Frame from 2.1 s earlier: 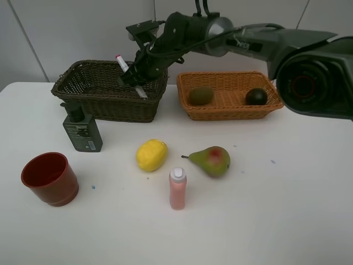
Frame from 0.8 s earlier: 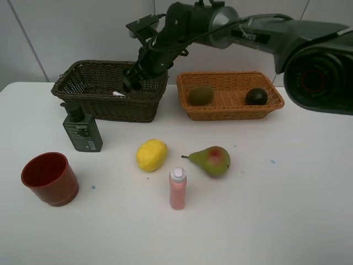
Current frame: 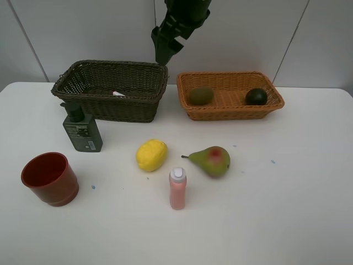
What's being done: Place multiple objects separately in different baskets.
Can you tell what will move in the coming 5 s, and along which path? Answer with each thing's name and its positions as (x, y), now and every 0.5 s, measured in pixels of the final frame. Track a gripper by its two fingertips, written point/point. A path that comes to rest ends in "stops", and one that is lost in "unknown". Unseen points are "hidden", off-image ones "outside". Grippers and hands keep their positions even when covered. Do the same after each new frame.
black robot gripper: (161, 66)/(167, 56) (172, 71)/(179, 60) (183, 106)/(194, 91) (194, 142)/(208, 121) (202, 171)/(219, 147) (202, 178)/(219, 153) (204, 178)/(220, 153) (203, 179)/(220, 154) (203, 181)/(220, 156) (205, 182)/(221, 157) (210, 179)/(222, 156)

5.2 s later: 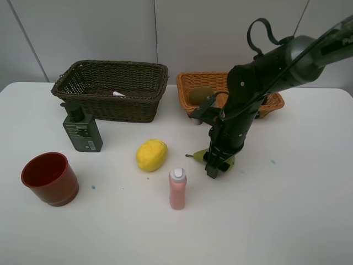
green and red pear: (216, 158) (218, 109) (227, 62) (231, 59) (225, 79) (222, 90) (220, 96) stops
black robot gripper: (211, 178)/(223, 156) (214, 129)/(229, 109) (216, 79)/(238, 63) (215, 68)/(241, 60) (210, 86)/(237, 81) (208, 95)/(234, 90) (206, 95)/(234, 91) (204, 92)/(234, 88) (198, 81)/(231, 70) (183, 91)/(216, 73) (156, 129)/(188, 103)

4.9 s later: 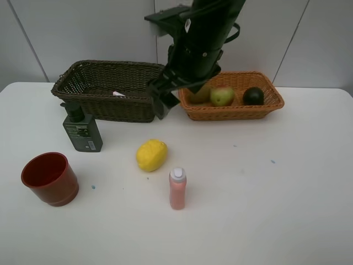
yellow lemon: (152, 155) (152, 155) (152, 155) (149, 159) (148, 160) (147, 159) (147, 159) (147, 160) (146, 159) (160, 110) (187, 66)
black robot gripper: (161, 119)/(193, 94) (140, 159)/(171, 132) (136, 169)/(167, 143) (135, 172)/(165, 145) (135, 172)/(165, 146) (136, 176)/(165, 150) (136, 177)/(165, 150) (136, 175)/(158, 154) (135, 174)/(157, 153) (148, 125)/(172, 104) (172, 78)/(200, 62)

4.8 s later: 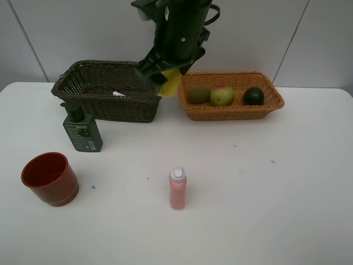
yellow lemon: (169, 81) (213, 43) (239, 57) (234, 74) (235, 80) (239, 85) (241, 89) (241, 89) (241, 89) hidden (241, 89)
black robot gripper: (155, 95)/(181, 75) (197, 52)/(228, 43) (224, 64)/(253, 58) (220, 80)/(247, 74) (217, 83)/(246, 77) (216, 83)/(247, 76) (215, 77)/(248, 71) (204, 58)/(246, 58) (182, 43)/(235, 48) (184, 121)/(241, 117) (166, 160)/(222, 154)

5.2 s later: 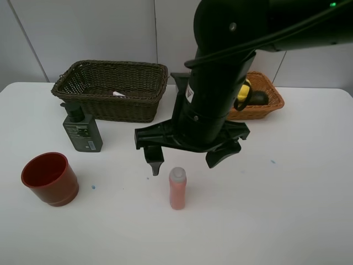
pink bottle with white cap: (178, 189) (178, 189) (178, 189) (178, 189) (177, 190) (176, 190) (174, 169) (171, 135) (157, 96) (142, 59) hidden
black robot gripper: (155, 176)/(210, 168) (151, 188)/(202, 180) (149, 194)/(198, 185) (151, 202)/(197, 194) (157, 201)/(191, 195) (163, 200)/(185, 196) (164, 179)/(182, 175) (162, 145)/(181, 141) (148, 104)/(166, 101) (135, 66)/(151, 64) (132, 84)/(147, 82)

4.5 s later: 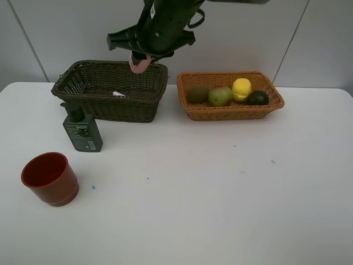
pink bottle with white cap: (142, 59) hidden hidden (141, 94) (145, 94) stops
black robot gripper: (135, 65)/(151, 63) (132, 83)/(147, 81) (129, 97)/(144, 95) (127, 96)/(150, 93) (125, 95)/(155, 91) (126, 85)/(158, 81) (128, 70)/(162, 63) (110, 86)/(144, 69) (108, 86)/(146, 64) outside outside

